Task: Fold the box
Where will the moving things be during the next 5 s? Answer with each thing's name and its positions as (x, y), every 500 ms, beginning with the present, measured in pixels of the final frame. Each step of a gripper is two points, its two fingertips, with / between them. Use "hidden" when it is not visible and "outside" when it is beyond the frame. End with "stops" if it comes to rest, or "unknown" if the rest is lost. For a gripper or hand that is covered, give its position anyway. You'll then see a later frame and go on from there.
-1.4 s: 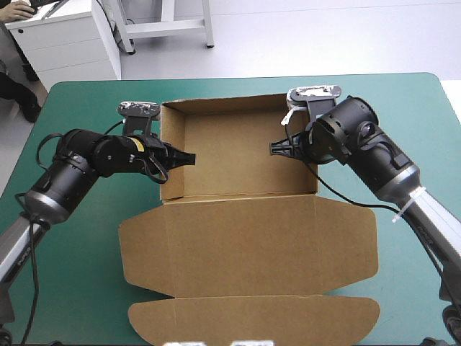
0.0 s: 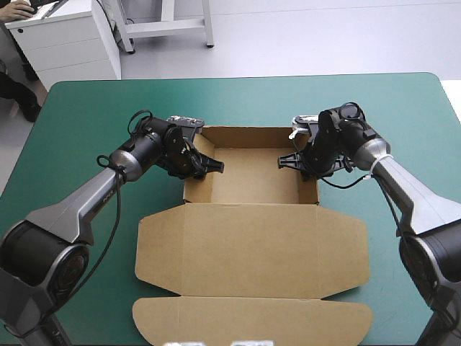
brown cardboard box: (253, 243) (253, 242) (252, 240) (252, 239) (252, 239) (252, 239) (255, 238) (313, 203) (382, 175) (385, 174) (388, 173)
left gripper: (197, 167)/(202, 169) (187, 146)/(199, 151) (177, 125)/(196, 134) (160, 119)/(185, 133) (121, 163)/(146, 190) (95, 222)/(112, 261) (87, 241)/(104, 285) (85, 240)/(103, 284) (83, 238)/(102, 282) (78, 236)/(99, 279) (74, 233)/(97, 276)
right gripper: (304, 171)/(309, 170) (304, 158)/(318, 156) (305, 146)/(326, 142) (306, 143)/(333, 138) (304, 164)/(331, 160) (291, 169)/(318, 166) (303, 176)/(310, 174) (357, 141)/(363, 139) (448, 127)/(454, 127) (441, 120)/(456, 120) (434, 112)/(458, 113)

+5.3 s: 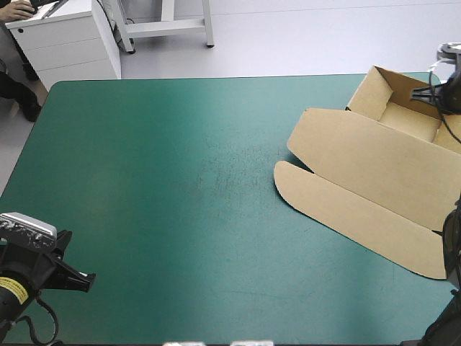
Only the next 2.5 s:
left gripper: (71, 231)/(95, 275) (63, 233)/(87, 279) (60, 239)/(84, 287) (64, 252)/(85, 303) (69, 263)/(87, 318) (73, 270)/(89, 326)
right gripper: (431, 108)/(460, 110) (353, 111)/(380, 101) (331, 157)/(356, 136) (352, 231)/(373, 197) (366, 285)/(386, 237) (376, 318)/(394, 262)

